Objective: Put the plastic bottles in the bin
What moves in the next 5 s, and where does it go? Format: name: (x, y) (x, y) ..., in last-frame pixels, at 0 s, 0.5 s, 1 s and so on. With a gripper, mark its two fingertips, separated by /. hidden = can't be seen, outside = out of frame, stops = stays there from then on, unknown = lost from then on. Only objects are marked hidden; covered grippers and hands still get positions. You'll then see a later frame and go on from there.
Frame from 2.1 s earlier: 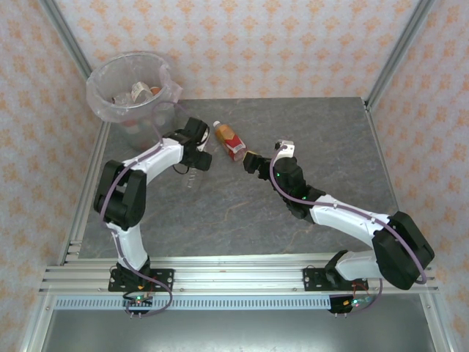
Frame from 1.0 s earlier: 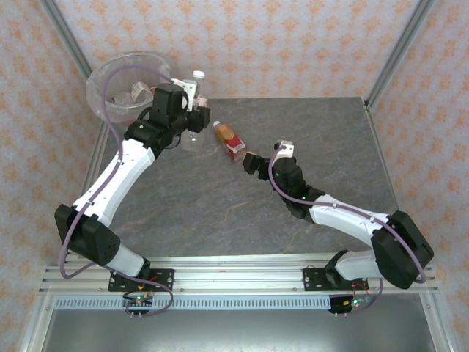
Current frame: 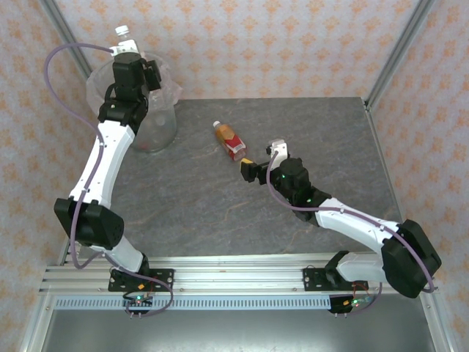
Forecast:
clear plastic bottle with white cap: (136, 70) (129, 62) (118, 64) hidden hidden (122, 76) stops
robot's left gripper: (130, 69)/(148, 65) (125, 57)/(143, 56) (102, 63)/(119, 62) (102, 70)/(121, 71) (113, 73)/(142, 77) (129, 62)/(156, 63) (156, 73)/(181, 71) (159, 104)/(181, 97) (153, 115)/(177, 107) (161, 120)/(183, 111) (193, 136)/(211, 125)
robot's right gripper: (245, 160)/(269, 152) (245, 161)/(270, 153) (249, 162)/(273, 155) (249, 162)/(274, 155) (250, 163)/(274, 156) (250, 162)/(275, 156) (246, 161)/(271, 156) (235, 157)/(255, 148) (230, 154)/(245, 147) (239, 159)/(251, 154) (234, 158)/(248, 152)

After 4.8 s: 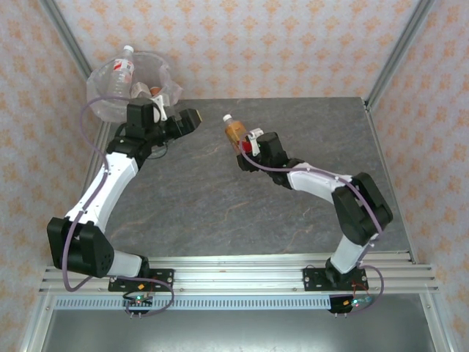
amber bottle with red label: (238, 137) (228, 137) (224, 138) (219, 138) (211, 136) (202, 131) (187, 113) (168, 84) (147, 67) (148, 77) (149, 81)
robot's left gripper: (178, 127)/(198, 117) (208, 138)/(225, 127) (219, 139)/(233, 132) (221, 139)/(232, 134) (216, 136)/(228, 131) (197, 126)/(211, 121) (179, 106)/(194, 102) (159, 76)/(175, 71) (126, 51)/(145, 45) (130, 66)/(151, 63) (108, 66)/(137, 59)
robot's right gripper: (241, 156)/(254, 151) (228, 158)/(241, 152) (221, 159)/(233, 154) (219, 164)/(235, 157) (226, 169)/(246, 155) (248, 155)/(274, 148) (257, 149)/(284, 148) (257, 149)/(284, 149) (262, 146)/(289, 148) (269, 147)/(296, 150) (269, 148)/(296, 151)

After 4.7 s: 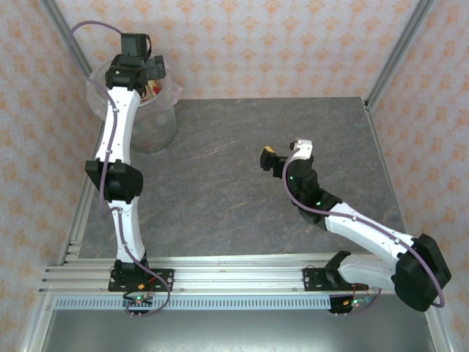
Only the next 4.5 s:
clear plastic bottle with white cap: hidden hidden (126, 76) (141, 80) (147, 81) stops
robot's left gripper: (126, 68)/(153, 65) (87, 67)/(114, 54) (117, 67)/(139, 58) (133, 68)/(155, 63) (122, 72)/(151, 68) (108, 142)/(136, 130) (125, 180)/(150, 171) (137, 165)/(163, 161) stops
robot's right gripper: (269, 148)/(296, 151) (269, 148)/(296, 151) (268, 151)/(295, 154) (268, 152)/(294, 155) (274, 150)/(301, 154) (304, 149)/(332, 155) (324, 167)/(350, 176) (314, 164)/(339, 168) (315, 162)/(340, 167) (314, 159)/(338, 163)

